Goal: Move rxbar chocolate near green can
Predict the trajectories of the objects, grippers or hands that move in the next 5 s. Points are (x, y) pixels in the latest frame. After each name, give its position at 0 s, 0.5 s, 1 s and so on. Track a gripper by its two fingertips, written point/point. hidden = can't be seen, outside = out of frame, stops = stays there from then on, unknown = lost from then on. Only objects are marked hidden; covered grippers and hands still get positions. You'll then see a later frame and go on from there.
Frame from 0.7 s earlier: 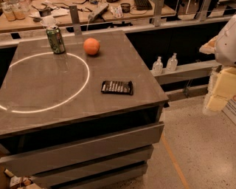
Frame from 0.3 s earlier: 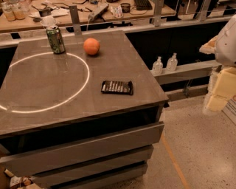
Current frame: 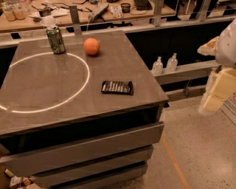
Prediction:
black rxbar chocolate bar: (117, 87) (117, 87) (117, 87) (117, 87) (117, 87) (117, 87) (117, 87) (117, 87) (117, 87) (116, 88) (100, 81)
robot gripper: (198, 51)/(202, 112) (180, 54)/(179, 109) (166, 56)/(162, 107) (154, 59)/(149, 105) (143, 63)/(138, 104) (133, 67)/(128, 105) (126, 69)/(121, 105) (122, 73)/(117, 101) (118, 77)/(114, 96) (115, 80)/(113, 91) (99, 72)/(97, 84)

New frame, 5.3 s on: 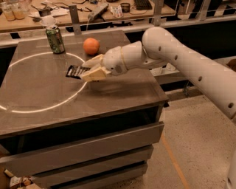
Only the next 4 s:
black rxbar chocolate bar: (83, 73) (72, 68) (66, 61) (65, 56) (66, 55) (69, 58) (71, 60) stops
robot gripper: (83, 65)/(80, 77) (72, 60)/(68, 71) (66, 53)/(61, 63) (66, 49)/(60, 58) (67, 47)/(61, 56) (72, 45)/(61, 61) (76, 43)/(62, 65) (88, 27)/(70, 64) (110, 9)/(90, 54)

